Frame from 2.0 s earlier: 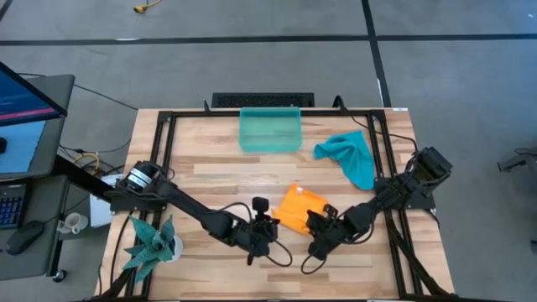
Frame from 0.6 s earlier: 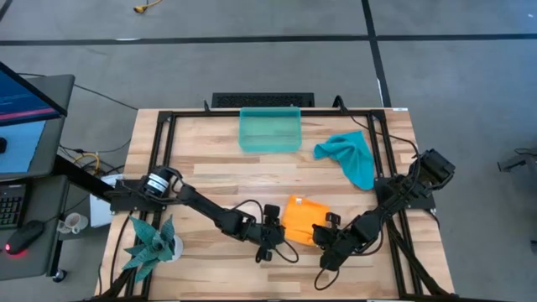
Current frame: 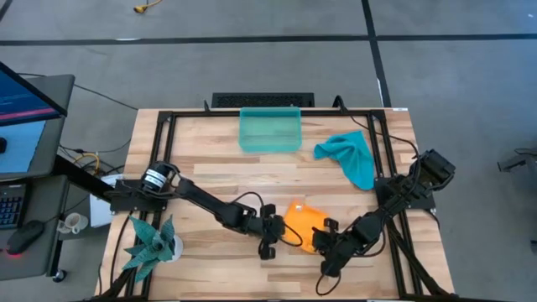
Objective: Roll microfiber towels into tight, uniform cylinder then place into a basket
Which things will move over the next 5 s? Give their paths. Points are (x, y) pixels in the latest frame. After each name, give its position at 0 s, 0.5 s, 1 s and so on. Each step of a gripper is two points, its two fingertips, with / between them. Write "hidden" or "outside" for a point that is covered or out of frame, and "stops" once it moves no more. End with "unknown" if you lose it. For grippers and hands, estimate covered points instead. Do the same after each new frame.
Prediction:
orange microfiber towel: (303, 227) (292, 242) (294, 253) stops
robot's left gripper: (283, 236)/(283, 238) (270, 241)/(270, 242) (268, 239)/(269, 240) (269, 244)/(270, 244) (275, 277)/(274, 278) (287, 257)/(287, 259) (280, 259)/(280, 260) (288, 251)/(288, 252) (281, 258)/(281, 260) (278, 254)/(278, 255) (276, 272)/(276, 274)
robot's right gripper: (315, 253)/(315, 252) (307, 270)/(307, 269) (311, 276)/(311, 275) (310, 277)/(310, 276) stops

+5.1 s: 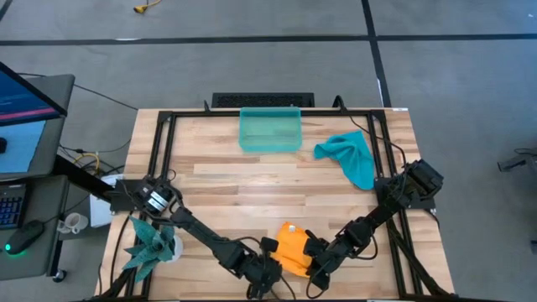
robot's left gripper: (277, 270)/(277, 271) (281, 264)/(281, 265) (285, 256)/(285, 257) (285, 252)/(285, 253) (289, 244)/(289, 245) (281, 250)/(281, 252) (279, 244)/(279, 245) (277, 255)/(276, 256) (280, 268)/(280, 269) (282, 263)/(281, 264) (284, 260)/(284, 261)

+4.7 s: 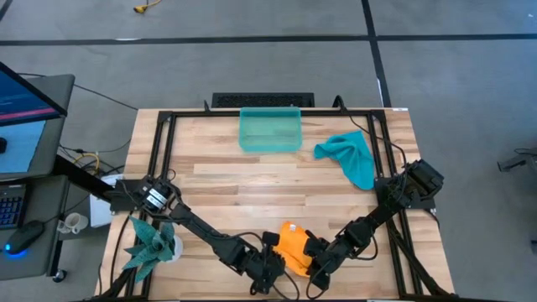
robot's left gripper: (283, 263)/(283, 264) (284, 260)/(284, 262) (284, 259)/(284, 261) (282, 251)/(282, 252) (282, 254)/(282, 255) (278, 250)/(278, 252) (279, 259)/(279, 261) (281, 256)/(281, 257) (277, 264)/(277, 265) (280, 263)/(280, 264) (281, 262)/(281, 263)
robot's right gripper: (307, 273)/(307, 272) (307, 273)/(308, 272) (307, 273)/(308, 272) (307, 273)/(308, 272) (308, 273)/(308, 272) (308, 273)/(308, 272) (308, 273)/(308, 273) (308, 273)/(308, 273) (308, 277)/(309, 271) (318, 259)/(318, 252) (321, 273)/(319, 263)

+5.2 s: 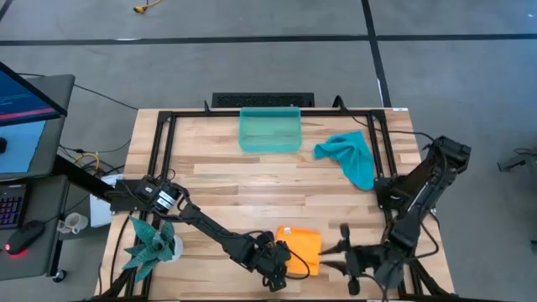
orange microfiber towel: (298, 251) (300, 246) (302, 242) (304, 237) (302, 237) (302, 236) (301, 235) (303, 234) stops
robot's left gripper: (284, 261)/(285, 262) (289, 251)/(289, 252) (290, 249)/(290, 250) (290, 249)/(290, 250) (290, 249)/(290, 250) (290, 249)/(291, 250) (290, 247)/(291, 253) (290, 254)/(290, 260) (291, 251)/(290, 257) (289, 246)/(288, 251) (288, 237)/(287, 242)
robot's right gripper: (320, 264)/(319, 255) (322, 267)/(319, 256) (320, 276)/(315, 263) (317, 271)/(313, 259) (318, 259)/(316, 248) (317, 250)/(317, 244) (317, 247)/(317, 246) (318, 252)/(318, 251) stops

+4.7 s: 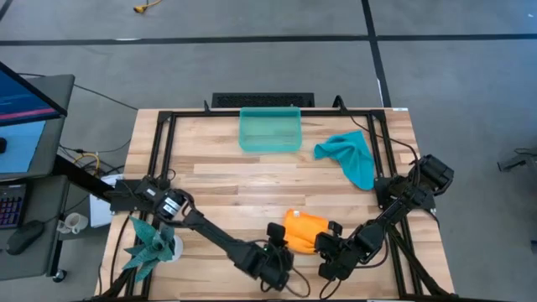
orange microfiber towel: (305, 232) (306, 234) (306, 241) (307, 258) (305, 254) stops
robot's left gripper: (288, 241)/(288, 246) (287, 238)/(286, 242) (281, 258)/(281, 258) (282, 253)/(283, 254) (285, 247)/(285, 248) stops
robot's right gripper: (315, 253)/(315, 251) (315, 254)/(315, 253) (314, 272)/(314, 271) (316, 284)/(316, 283) (318, 270)/(318, 270) (316, 268)/(318, 263) (319, 269)/(321, 263) (325, 267)/(325, 260) (321, 277)/(319, 270) (324, 286)/(321, 277) (320, 277)/(316, 265)

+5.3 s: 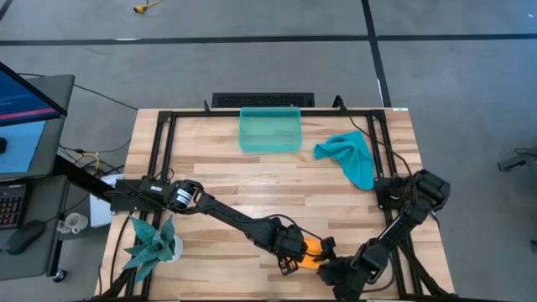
robot's left gripper: (285, 248)/(285, 249) (287, 248)/(287, 251) (286, 245)/(286, 253) (280, 247)/(280, 256) (294, 254)/(293, 263) (291, 253)/(291, 261) (287, 259)/(287, 267) (284, 264)/(285, 272) (280, 252)/(280, 261) stops

